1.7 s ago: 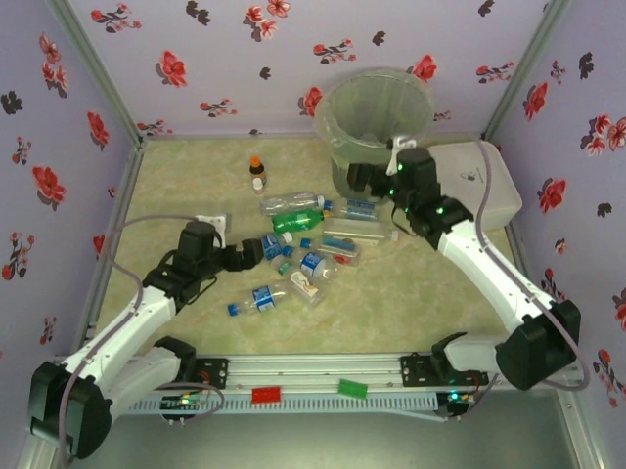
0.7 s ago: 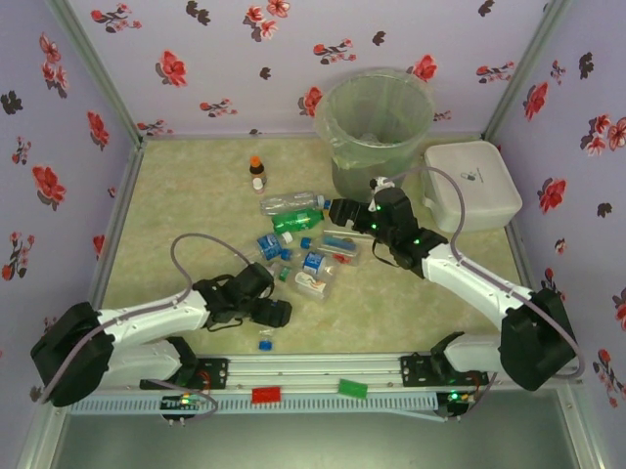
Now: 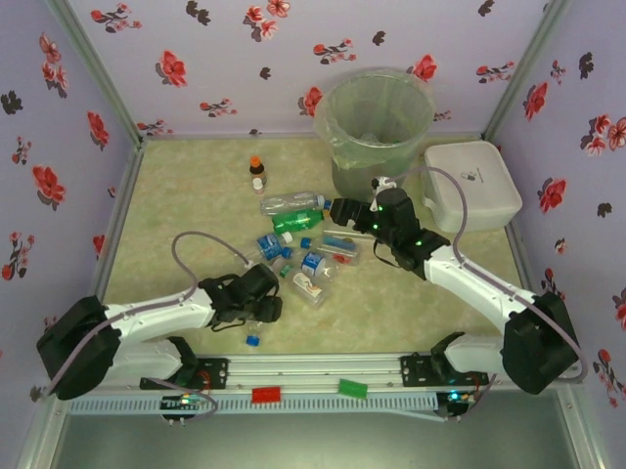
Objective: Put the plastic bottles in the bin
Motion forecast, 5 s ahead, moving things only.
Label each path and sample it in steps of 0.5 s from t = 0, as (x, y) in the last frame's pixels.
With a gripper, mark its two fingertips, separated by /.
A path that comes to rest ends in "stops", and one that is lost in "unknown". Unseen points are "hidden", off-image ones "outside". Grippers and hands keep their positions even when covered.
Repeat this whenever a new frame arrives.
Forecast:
blue-label bottle with blue cap: (262, 313) (282, 237) (303, 173) (328, 160) (353, 147) (372, 139) stops
white-label bottle with green neck band: (302, 283) (302, 283) (302, 283) (302, 283) (302, 283) (302, 283) (302, 283) (302, 283) (302, 283) (301, 284) (290, 267)
robot's left gripper: (258, 304)/(276, 307) (254, 255)/(270, 254) (309, 141)/(325, 145) (357, 76)/(371, 80) (365, 91)/(384, 97) (343, 81)/(372, 93) (267, 149)/(298, 153) (224, 203)/(255, 199) (212, 220)/(243, 211) (209, 224)/(239, 214) (206, 224)/(236, 214)
robot's right gripper: (337, 204)/(366, 210) (340, 208)/(370, 214) (353, 217)/(384, 223) (354, 224)/(385, 230) (355, 225)/(385, 231) (351, 224)/(381, 230) (316, 245)/(341, 243) (292, 277)/(316, 265) (291, 294)/(311, 277) (297, 300)/(311, 282) (289, 287)/(300, 275)

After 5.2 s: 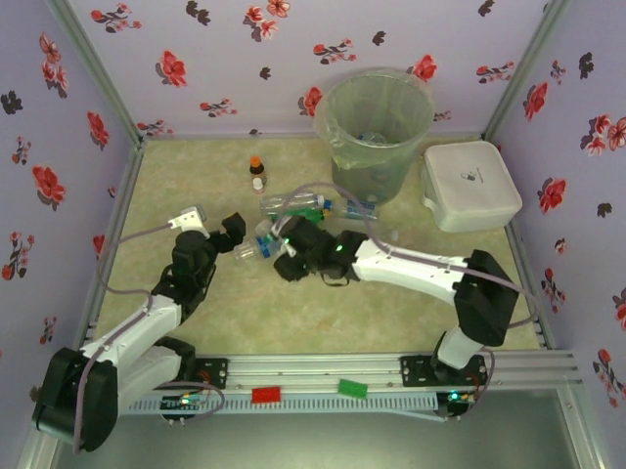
white-label bottle with green neck band: (281, 250) (314, 147) (368, 83) (369, 110) (367, 131) (366, 136) stops
blue-label bottle with white cap: (261, 247) (261, 247) (261, 247) (261, 247) (261, 247) (261, 247) (262, 248) (264, 249) (265, 250) (261, 253) (257, 232)
robot's left gripper: (204, 224)/(234, 213) (205, 224)/(235, 213) (208, 220)/(238, 210) (210, 224)/(240, 214) (210, 219)/(241, 211) (227, 213)/(257, 211) (241, 223)/(270, 221) (248, 245)/(276, 244) (251, 262)/(277, 263) (252, 264)/(270, 264) (252, 243)/(269, 244)
robot's right gripper: (283, 264)/(296, 253) (306, 161)/(324, 155) (358, 96)/(376, 94) (363, 122)/(382, 123) (362, 101)/(399, 103) (353, 158)/(388, 159) (338, 200)/(368, 203) (326, 198)/(355, 201) (326, 198)/(355, 200) (325, 198)/(354, 201) (304, 195)/(330, 199)

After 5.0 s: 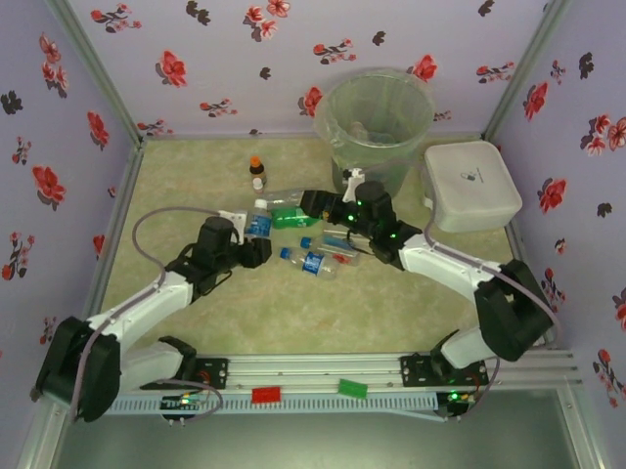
blue-label bottle with white cap: (257, 232) (271, 212) (289, 201) (331, 135) (361, 105) (374, 107) (381, 114) (387, 121) stops
robot's left gripper: (252, 242)/(269, 244) (275, 220)/(289, 225) (279, 222)/(298, 229) (251, 216)/(280, 221) (238, 224)/(266, 220) (239, 228)/(267, 223) (238, 228)/(266, 223) (230, 230)/(256, 219) (218, 235)/(241, 219) stops
robot's right gripper: (304, 195)/(329, 199) (268, 200)/(288, 199) (269, 204)/(283, 203) (305, 148)/(322, 147) (357, 72)/(381, 71) (348, 105)/(383, 100) (354, 101)/(394, 95) (307, 221)/(338, 201) (295, 272)/(318, 247) (306, 281)/(321, 255) (309, 283)/(318, 264)

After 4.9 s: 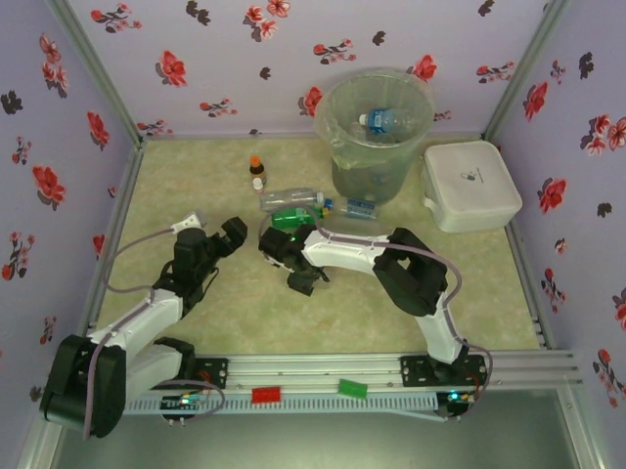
blue-label bottle with blue cap: (307, 266) (304, 260) (337, 175) (370, 90) (390, 95) (381, 126) (378, 134) stops
robot's left gripper: (216, 237)/(239, 221) (216, 237)/(239, 221) (218, 238)/(242, 223) (229, 236)/(252, 223) (231, 236)/(255, 225) (231, 236)/(256, 224) (234, 235)/(259, 224) (236, 231)/(260, 219) stops
robot's right gripper: (308, 284)/(319, 262) (304, 277)/(311, 262) (301, 199)/(314, 189) (361, 102)/(379, 96) (392, 101)/(408, 99) (383, 102)/(420, 98) (354, 135)/(393, 125) (315, 234)/(345, 221) (318, 249)/(342, 231) (330, 267)/(345, 248) (331, 264)/(339, 253)

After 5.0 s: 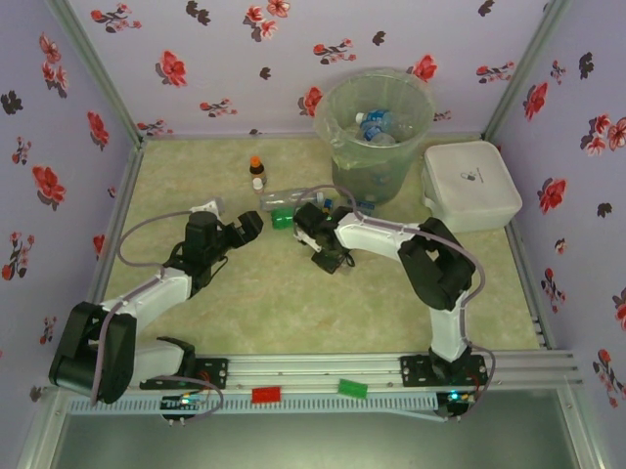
clear bottle with red mark and blue cap: (330, 249) (341, 174) (355, 138) (372, 127) (388, 117) (389, 121) stops
green bottle with yellow cap: (298, 217) (298, 217) (298, 217) (298, 217) (298, 217) (298, 217) (298, 217) (299, 220) (300, 223) (302, 216) (303, 200)
robot's left gripper: (233, 229)/(257, 216) (232, 228)/(257, 216) (227, 230)/(252, 218) (223, 230)/(249, 218) (238, 214)/(264, 207) (275, 189)/(302, 196) (293, 207)/(313, 221) (285, 214)/(306, 230) (282, 228)/(299, 242) (284, 231)/(297, 242) (293, 208)/(310, 215)
robot's right gripper: (330, 264)/(338, 253) (317, 214)/(327, 204) (376, 86)/(394, 83) (384, 116)/(405, 113) (383, 106)/(422, 104) (363, 178)/(398, 179) (364, 207)/(396, 211) (365, 203)/(396, 207) (363, 203)/(394, 208) (358, 199)/(387, 204) (317, 197)/(339, 201)

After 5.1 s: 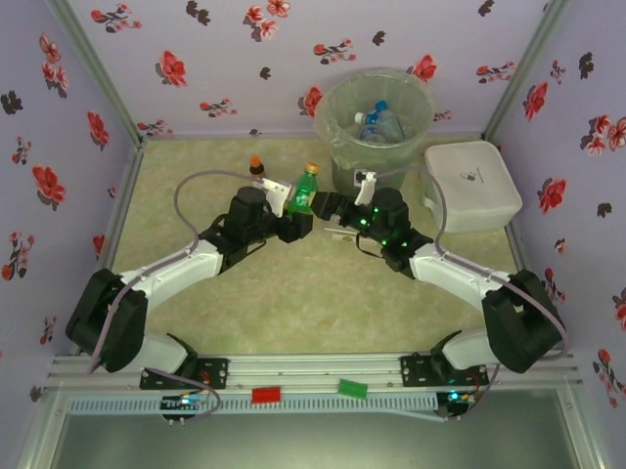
green bottle with yellow cap: (303, 196) (309, 205) (308, 205) (343, 157) (368, 101) (360, 104) stops
robot's left gripper: (297, 210)/(313, 216) (309, 219)/(322, 226) (306, 219)/(326, 231) (265, 214)/(292, 216) (244, 223)/(272, 217) (242, 225)/(270, 218) (239, 228)/(268, 221) (237, 220)/(266, 212) (239, 219)/(267, 211) (235, 221)/(263, 212) (236, 224)/(265, 216)
robot's right gripper: (312, 196)/(333, 198) (305, 193)/(319, 193) (304, 193)/(316, 193) (336, 143)/(355, 143) (368, 74)/(388, 77) (355, 87)/(373, 93) (362, 76)/(397, 84) (361, 148)/(398, 149) (353, 220)/(388, 218) (346, 220)/(380, 212) (344, 234)/(375, 221)

